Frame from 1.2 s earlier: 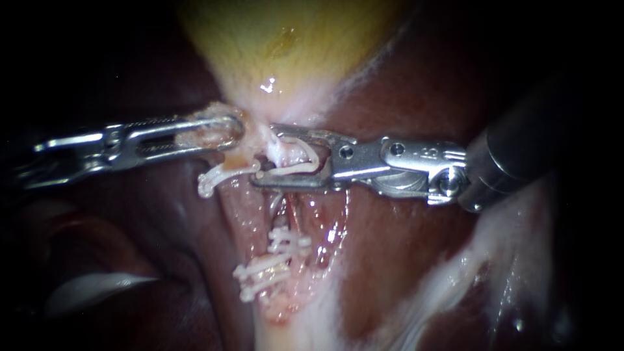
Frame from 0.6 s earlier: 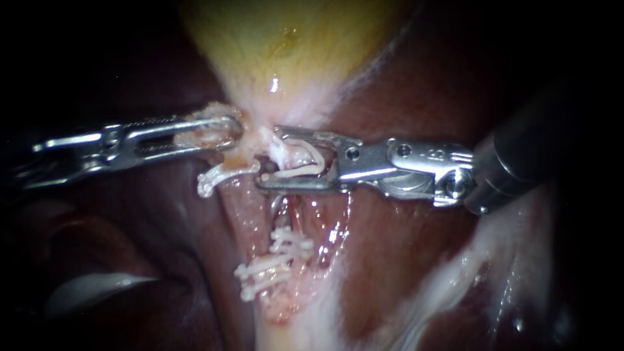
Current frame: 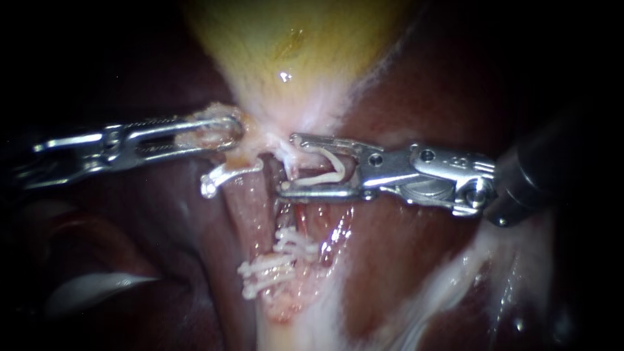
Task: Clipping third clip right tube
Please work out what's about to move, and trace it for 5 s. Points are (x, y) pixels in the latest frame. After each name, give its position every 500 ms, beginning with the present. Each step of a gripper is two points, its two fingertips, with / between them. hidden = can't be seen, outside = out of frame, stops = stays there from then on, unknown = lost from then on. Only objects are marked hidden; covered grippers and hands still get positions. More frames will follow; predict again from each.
white plastic surgical clip: (319, 167) (332, 171) (339, 173) (347, 177) (356, 179) (363, 177) (351, 172) (335, 167) (332, 163) (331, 151) (340, 142)
right gripper: (292, 138)/(278, 192) (303, 141)/(291, 199) (308, 144)/(297, 201) (317, 147)/(307, 205) (325, 149)/(316, 208) (330, 146)/(322, 206) (316, 141)/(309, 201) (300, 137)/(294, 196) (297, 133)/(293, 192) (296, 121)/(292, 181) (306, 112)/(301, 172)

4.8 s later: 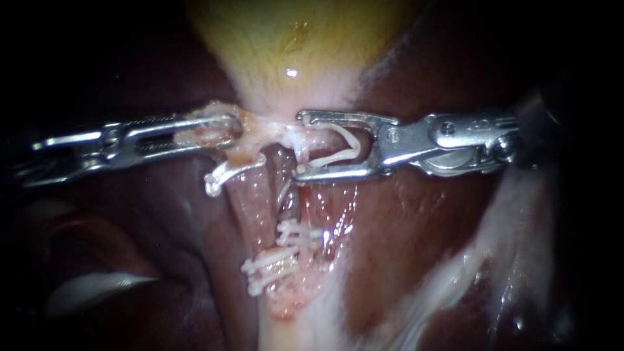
white plastic surgical clip: (332, 145) (352, 137) (352, 157) (352, 178) (338, 184) (312, 184) (305, 183) (301, 188) (299, 192) (298, 196) (297, 198)
right gripper: (298, 116)/(293, 176) (317, 106)/(312, 165) (318, 129)/(313, 187) (319, 151)/(314, 209) (312, 161)/(299, 213) (284, 164)/(276, 209) (274, 165)/(270, 209) (268, 170)/(267, 212) (266, 179)/(265, 210) (264, 188)/(264, 207) (263, 194)/(263, 206)

